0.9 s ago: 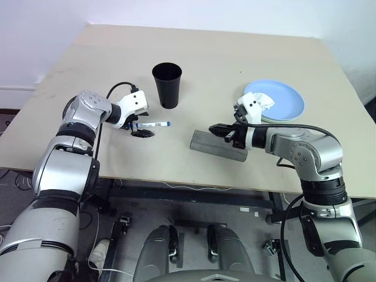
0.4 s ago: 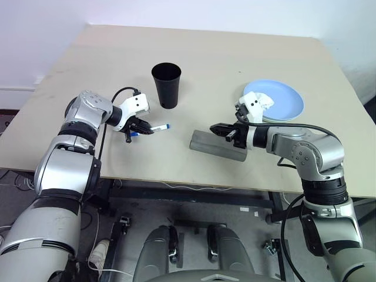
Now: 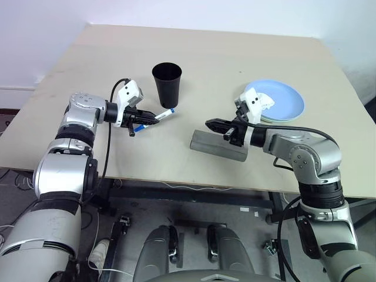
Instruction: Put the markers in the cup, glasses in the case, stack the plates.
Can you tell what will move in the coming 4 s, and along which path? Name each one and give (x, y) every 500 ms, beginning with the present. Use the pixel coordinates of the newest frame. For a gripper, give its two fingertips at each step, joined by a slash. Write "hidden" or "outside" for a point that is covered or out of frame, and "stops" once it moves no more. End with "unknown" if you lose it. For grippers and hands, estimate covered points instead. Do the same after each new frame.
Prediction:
white marker with blue cap: (154, 120) (163, 83) (159, 19) (153, 28) (154, 34) (164, 49) (170, 90) stops
left gripper: (156, 116)/(159, 122) (163, 80)/(164, 86) (159, 11)/(166, 15) (151, 23)/(157, 25) (152, 30)/(158, 31) (158, 43)/(168, 46) (152, 42)/(178, 50) (144, 72)/(163, 85) (135, 103)/(148, 121)
right gripper: (206, 122)/(205, 124) (202, 120)/(201, 123) (201, 119)/(201, 122) (204, 119)/(203, 120) (206, 118)/(206, 120) (210, 118)/(210, 120) (211, 118)/(210, 120) (217, 115)/(216, 117) (223, 112)/(222, 114)

